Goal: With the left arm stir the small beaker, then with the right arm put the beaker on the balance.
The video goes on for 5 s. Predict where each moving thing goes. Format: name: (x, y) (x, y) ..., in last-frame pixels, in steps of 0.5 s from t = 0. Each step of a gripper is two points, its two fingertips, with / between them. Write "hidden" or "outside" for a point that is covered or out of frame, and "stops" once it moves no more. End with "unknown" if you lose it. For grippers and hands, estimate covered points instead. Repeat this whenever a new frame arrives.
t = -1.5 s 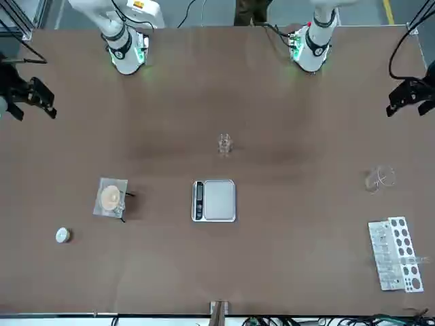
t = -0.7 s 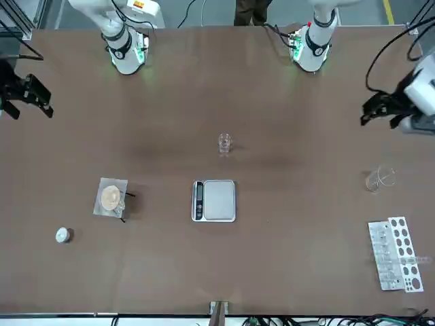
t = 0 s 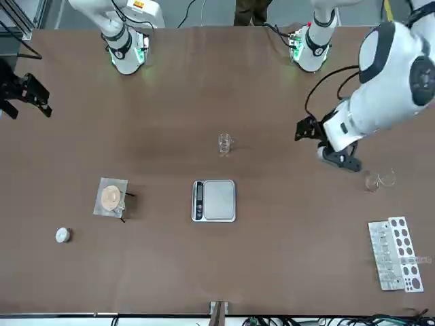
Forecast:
right gripper: (296, 140)/(322, 147) (273, 145)/(296, 151) (251, 149)/(271, 156) (240, 145)/(258, 152) (230, 141)/(246, 149) (226, 141)/(239, 148) (223, 140)/(235, 147) (223, 139)/(234, 147) (224, 140)/(233, 146) (224, 140)/(233, 146) (224, 143)/(231, 148)

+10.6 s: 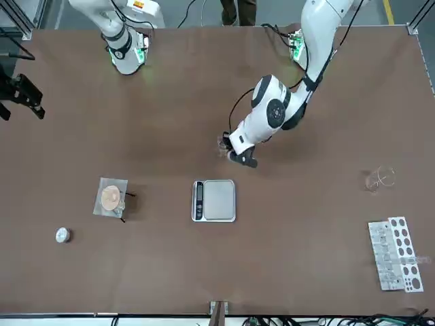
right gripper: (224, 145)/(226, 147) (223, 144)/(225, 145) (222, 142)/(224, 143) (221, 140)/(223, 141) (221, 138)/(223, 139) (221, 136)/(223, 137) (222, 134)/(224, 134) (223, 134)/(225, 134) (223, 134)/(225, 134) stops

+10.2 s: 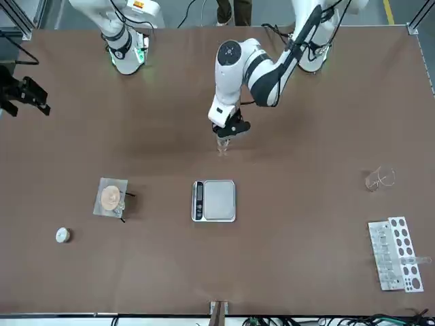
thin glass stirring rod: (225, 142) (225, 138) (226, 130) (265, 143) (314, 153) (361, 159) (409, 165) (426, 170) (421, 173) (413, 174) (405, 175)
left gripper: (48, 115)/(15, 116) (50, 115)/(16, 116) (51, 114)/(18, 116) (51, 114)/(19, 116) (61, 114)/(31, 120) (84, 115)/(57, 130) (107, 117)/(83, 141) (130, 125)/(112, 154) (155, 139)/(140, 168) (173, 143)/(160, 171) (183, 135)/(174, 163)
right gripper: (226, 139)/(228, 138) (225, 134)/(228, 134) (226, 126)/(228, 125) (265, 138)/(268, 138) (315, 149)/(318, 148) (364, 154)/(366, 155) (412, 159)/(414, 161) (431, 165)/(432, 167) (426, 168)/(428, 170) (419, 169)/(420, 171) (411, 170)/(412, 172)

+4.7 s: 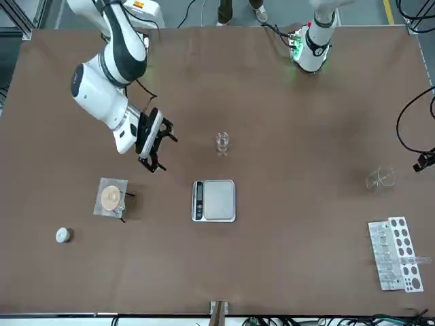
thin glass stirring rod: (410, 175) (402, 176) (395, 177) (393, 177) (391, 179) (389, 179) (389, 181) (387, 183) stops
left gripper: (177, 141)/(166, 170) (187, 131)/(179, 159) (194, 122)/(189, 150) (194, 120)/(191, 147) (197, 121)/(195, 147) (198, 121)/(198, 146) (200, 122)/(200, 146) (207, 122)/(206, 146) (212, 121)/(211, 145) (216, 120)/(215, 143) (218, 122)/(217, 145)
right gripper: (415, 170)/(417, 172) (407, 170)/(409, 172) (401, 171)/(402, 173) (400, 171)/(401, 173) (397, 174)/(399, 176) (396, 175)/(397, 177) (398, 175)/(400, 178) (411, 160)/(428, 159) (409, 149)/(433, 148) (403, 139)/(433, 139) (389, 140)/(421, 139)

